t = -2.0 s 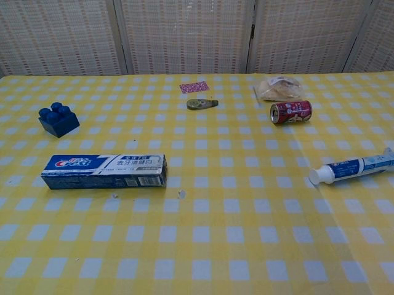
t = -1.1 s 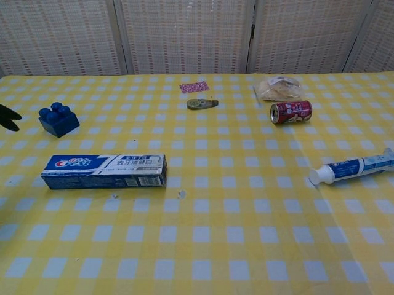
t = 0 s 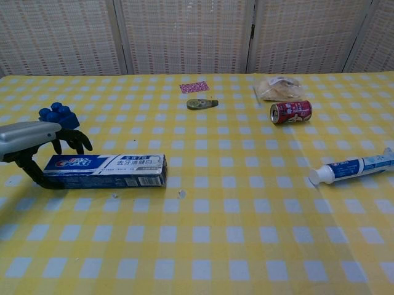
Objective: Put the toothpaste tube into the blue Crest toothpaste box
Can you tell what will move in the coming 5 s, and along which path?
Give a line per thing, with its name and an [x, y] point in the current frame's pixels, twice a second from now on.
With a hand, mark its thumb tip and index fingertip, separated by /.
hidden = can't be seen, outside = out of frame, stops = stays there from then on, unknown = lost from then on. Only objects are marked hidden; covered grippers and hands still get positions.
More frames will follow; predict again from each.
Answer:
blue Crest toothpaste box: [105, 171] [106, 163] [103, 142] [98, 140] [83, 135] [73, 134] [72, 129] [71, 120] [73, 118] [88, 121] [97, 115]
toothpaste tube with white cap: [355, 168] [355, 168] [355, 168] [355, 168] [355, 168] [356, 168] [354, 162] [342, 136] [344, 101] [320, 61] [280, 71]
left robot hand: [65, 186]/[91, 150] [73, 181]/[81, 154] [70, 166]/[75, 135] [59, 172]/[65, 133] [45, 167]/[50, 128] [35, 164]/[41, 126] [34, 159]/[40, 122] [31, 152]/[36, 114] [34, 150]/[38, 112] [49, 154]/[53, 115] [58, 151]/[61, 111]
right robot hand: outside outside outside outside [393, 163]/[370, 109] [392, 168]/[361, 123] [382, 160]/[364, 133] [374, 134]/[370, 120] [385, 100]/[384, 84] [361, 66]/[362, 44] [320, 72]/[320, 49]

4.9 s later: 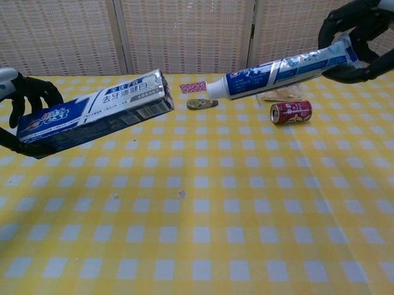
blue Crest toothpaste box: [95, 115] [105, 117] [113, 113] [133, 102] [145, 90] [141, 76] [130, 61] [124, 62] [126, 65] [125, 66] [138, 69]
toothpaste tube with white cap: [281, 72] [273, 69] [263, 64] [231, 55] [202, 55] [170, 61] [138, 56] [130, 57] [134, 60] [132, 61] [144, 64]
left robot hand: [56, 149]/[60, 110] [64, 155]/[67, 114] [73, 153]/[76, 111] [88, 150]/[90, 106] [98, 144]/[97, 97] [96, 131]/[91, 83] [87, 120]/[81, 72] [83, 120]/[76, 71] [84, 122]/[78, 73] [83, 124]/[77, 74] [93, 126]/[88, 76]
right robot hand: [323, 73]/[323, 50] [312, 68]/[310, 45] [304, 62]/[302, 39] [276, 45]/[278, 20] [262, 22]/[268, 6] [267, 2]/[274, 0] outside [348, 49]/[339, 0] [299, 98]/[260, 49] [289, 74]/[251, 15] [272, 70]/[230, 8]

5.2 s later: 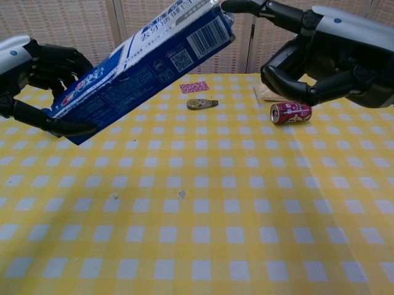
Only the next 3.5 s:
blue Crest toothpaste box: [143, 69] [145, 68] [145, 66] [153, 67] [112, 81] [107, 150] [124, 194] [133, 205]
toothpaste tube with white cap: [149, 65] [151, 63] [150, 62] [155, 66] [114, 80] [108, 150] [125, 193] [134, 205]
left robot hand: [97, 127]/[92, 77] [98, 126]/[93, 75] [97, 124]/[92, 73] [100, 121]/[97, 69] [71, 128]/[67, 82] [67, 183]/[70, 144] [76, 211]/[96, 150] [32, 177]/[59, 112]
right robot hand: [265, 68]/[222, 6] [274, 61]/[223, 1] [270, 68]/[220, 4] [260, 81]/[225, 20] [313, 58]/[259, 5] outside outside outside

